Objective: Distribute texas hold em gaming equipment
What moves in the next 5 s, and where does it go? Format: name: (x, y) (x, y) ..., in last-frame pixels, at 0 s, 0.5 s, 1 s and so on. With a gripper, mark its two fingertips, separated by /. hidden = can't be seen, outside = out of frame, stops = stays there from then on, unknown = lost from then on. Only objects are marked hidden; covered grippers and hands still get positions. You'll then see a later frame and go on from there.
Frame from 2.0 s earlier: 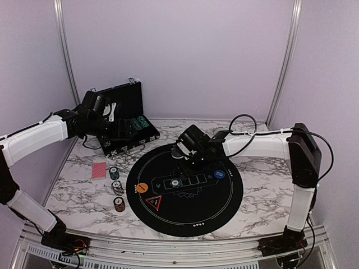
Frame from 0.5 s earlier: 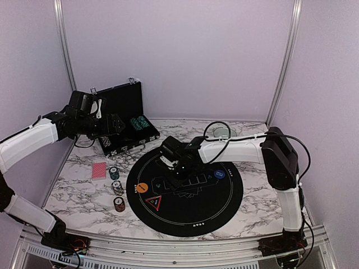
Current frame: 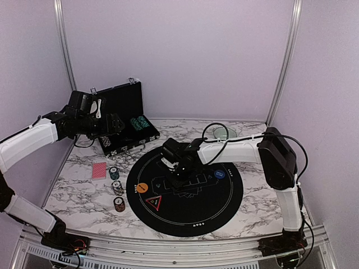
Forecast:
right gripper: (178, 188)/(171, 182) (178, 187)/(171, 182) (178, 187)/(172, 182) (179, 187)/(172, 182) (183, 184)/(177, 179) (189, 180)/(182, 174) (195, 175)/(189, 170) (204, 171)/(197, 166) (213, 168)/(206, 163) (221, 167)/(214, 162) (225, 167)/(218, 162)

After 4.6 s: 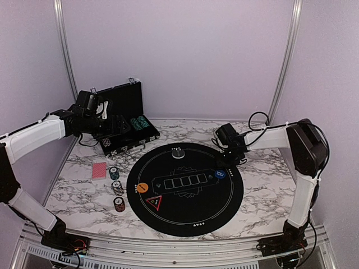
left gripper: (130, 129)/(131, 126) (130, 129)/(131, 126) (130, 129)/(131, 126) (130, 129)/(131, 126) (130, 129)/(131, 126) (130, 129)/(131, 126) (129, 132)/(130, 128) (125, 141)/(126, 136) (118, 158)/(120, 153) (117, 167)/(120, 163) (117, 170)/(120, 166)
right gripper: (223, 167)/(217, 162) (226, 167)/(219, 162) (228, 167)/(221, 162) (229, 167)/(222, 162) (229, 167)/(222, 162) (229, 167)/(221, 161) (228, 164)/(220, 158) (223, 158)/(218, 151) (215, 146)/(211, 139) stops

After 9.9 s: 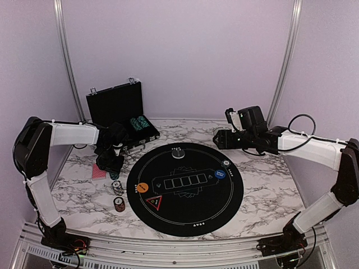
green poker chip stack: (114, 172) (114, 172) (114, 172) (114, 172) (114, 172) (114, 172) (114, 172) (114, 171) (117, 168) (123, 170) (128, 175)
left gripper: (112, 174)/(119, 171) (112, 174)/(119, 171) (112, 174)/(119, 172) (112, 175)/(119, 173) (112, 175)/(119, 173) (112, 175)/(119, 173) (112, 174)/(119, 171) (112, 173)/(119, 170) (115, 170)/(122, 168) (120, 172)/(128, 169) (126, 177)/(134, 174)

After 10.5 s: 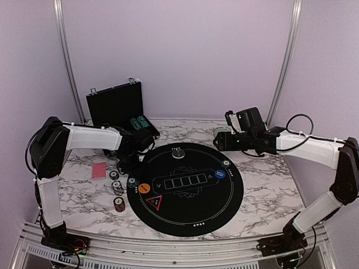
green poker chip stack: (114, 175) (114, 175) (114, 175) (114, 175) (114, 175) (114, 175) (114, 175) (114, 175) (115, 174) (122, 166) (135, 159)
left gripper: (128, 179)/(140, 178) (131, 169)/(141, 168) (115, 171)/(125, 170) (113, 173)/(122, 172) (111, 174)/(121, 173) (111, 175)/(121, 174) (111, 178)/(121, 177) (112, 178)/(120, 175) (112, 176)/(120, 174) (119, 168)/(127, 166) (131, 160)/(140, 158)

